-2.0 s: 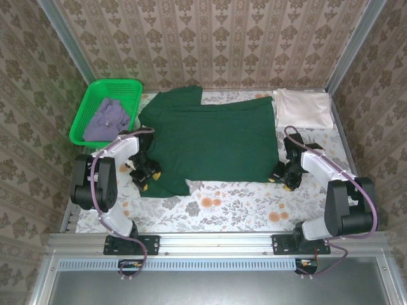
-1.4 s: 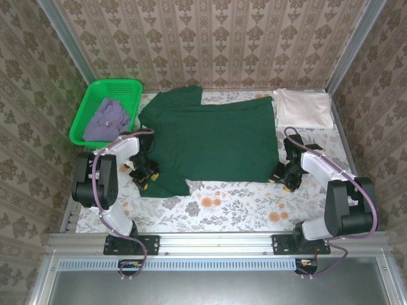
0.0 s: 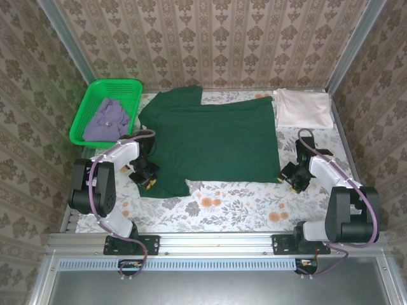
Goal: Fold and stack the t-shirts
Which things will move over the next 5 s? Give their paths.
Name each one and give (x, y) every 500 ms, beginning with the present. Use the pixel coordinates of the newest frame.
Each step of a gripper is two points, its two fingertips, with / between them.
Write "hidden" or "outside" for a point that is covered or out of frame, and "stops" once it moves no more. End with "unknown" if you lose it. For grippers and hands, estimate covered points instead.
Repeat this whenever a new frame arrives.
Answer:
dark green t-shirt: (203, 142) (203, 142) (203, 142) (202, 143) (202, 143) (203, 145) (205, 150) (206, 154) (206, 148) (205, 141) (205, 138)
robot's left gripper: (148, 187)/(150, 185) (151, 185)/(151, 185) (151, 191)/(151, 191) (147, 197)/(147, 197) (143, 203)/(143, 203) (148, 209)/(148, 209) (148, 217)/(148, 217) (148, 222)/(148, 222) (149, 174)/(149, 174) (155, 138)/(155, 138) (157, 131)/(157, 131)
robot's right gripper: (281, 180)/(291, 188) (278, 179)/(285, 185) (279, 180)/(284, 185) (278, 181)/(282, 185) (278, 182)/(279, 182) (280, 183)/(281, 183) (289, 191)/(289, 191) (290, 193)/(291, 193) (286, 165)/(287, 165) (283, 154)/(283, 154) (286, 153)/(286, 153)

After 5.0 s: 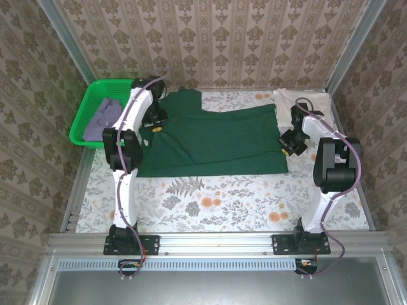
dark green t-shirt: (205, 138) (206, 137) (206, 136) (206, 136) (206, 136) (206, 137) (205, 138) (203, 147) (205, 159) stops
robot's left gripper: (157, 131)/(157, 131) (158, 123)/(158, 123) (147, 119)/(158, 117) (126, 160)/(142, 151) (135, 175)/(145, 165) (138, 176)/(143, 171) (134, 170)/(134, 170) (132, 189)/(132, 189) (128, 201)/(131, 199) (127, 177)/(134, 172) (150, 181)/(156, 179)
robot's right gripper: (286, 153)/(286, 153) (287, 160)/(288, 160) (283, 157)/(291, 164) (283, 148)/(294, 157) (271, 165)/(280, 171) (273, 169)/(283, 175) (280, 173)/(282, 174) (284, 179)/(284, 179) (286, 196)/(293, 202) (254, 159)/(264, 164) (194, 153)/(199, 154)

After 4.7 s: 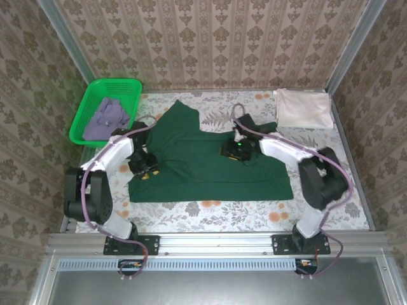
robot's left gripper: (148, 176)/(154, 173) (149, 185)/(155, 182) (147, 187)/(154, 184) (147, 188)/(154, 185) (146, 188)/(153, 186) (146, 188)/(153, 186) (145, 189)/(152, 186) (145, 189)/(153, 186) (141, 167)/(152, 164) (151, 189)/(161, 187) (150, 194)/(159, 191)
robot's right gripper: (223, 154)/(230, 157) (184, 157)/(190, 157) (183, 161)/(189, 161) (181, 163)/(187, 163) (184, 163)/(184, 163) (186, 162)/(187, 162) (194, 159)/(195, 159) (197, 160)/(203, 161) (236, 146)/(244, 150) (265, 188)/(271, 191) (270, 199)/(276, 204)

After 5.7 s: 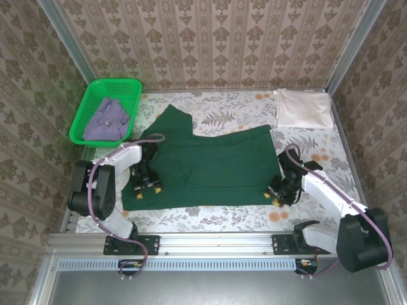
robot's left gripper: (142, 196)/(155, 192) (148, 131)/(166, 123) (160, 112)/(174, 104) (163, 104)/(175, 98) (163, 106)/(173, 102) (166, 107)/(174, 103) (168, 106)/(171, 105) (172, 105)/(172, 105) (172, 104)/(172, 104) (167, 98)/(167, 98) (163, 105)/(163, 105)
robot's right gripper: (267, 196)/(273, 202) (261, 137)/(271, 146) (262, 128)/(271, 137) (259, 122)/(268, 130) (257, 120)/(266, 128) (256, 121)/(265, 129) (258, 120)/(266, 129) (259, 120)/(268, 129) (263, 124)/(269, 131) (267, 125)/(270, 129) (268, 124)/(269, 125)

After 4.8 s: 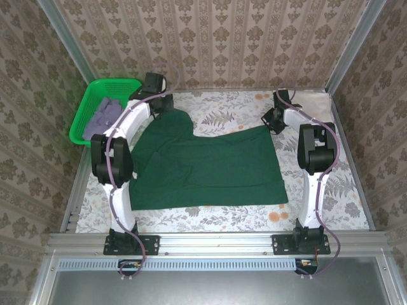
robot's left gripper: (167, 105)/(167, 105) (157, 102)/(157, 102) (152, 99)/(152, 99) (153, 99)/(153, 99) stops
robot's right gripper: (268, 125)/(268, 125) (267, 114)/(267, 114) (261, 111)/(265, 118) (264, 117)/(269, 123) (265, 116)/(268, 120) (264, 118)/(267, 120) (266, 119)/(269, 122) (268, 119)/(271, 122) (267, 118)/(270, 121) stops

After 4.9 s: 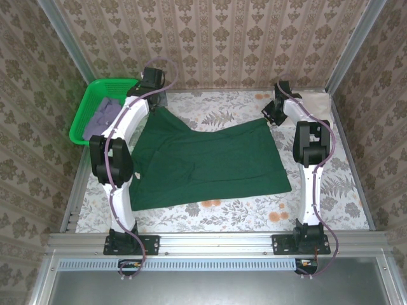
dark green t-shirt: (203, 161) (203, 161) (202, 160) (202, 161) (206, 168) (208, 173) (208, 173) (209, 174) (216, 172) (223, 171) (225, 171)
robot's left gripper: (155, 101)/(155, 101) (155, 99)/(155, 99) (156, 96)/(156, 96) (152, 106)/(152, 106) (141, 135)/(141, 135) (131, 168)/(132, 168) (105, 166)/(120, 160) (128, 154)/(145, 150) (136, 152)/(152, 149) (152, 138)/(167, 136) (154, 138)/(166, 136)
robot's right gripper: (268, 119)/(268, 119) (267, 119)/(268, 119) (269, 115)/(270, 115) (273, 123)/(273, 123) (276, 142)/(277, 143) (278, 156)/(279, 156) (280, 148)/(284, 152) (258, 138)/(264, 142) (268, 143)/(271, 146) (281, 147)/(285, 152) (283, 146)/(287, 151)

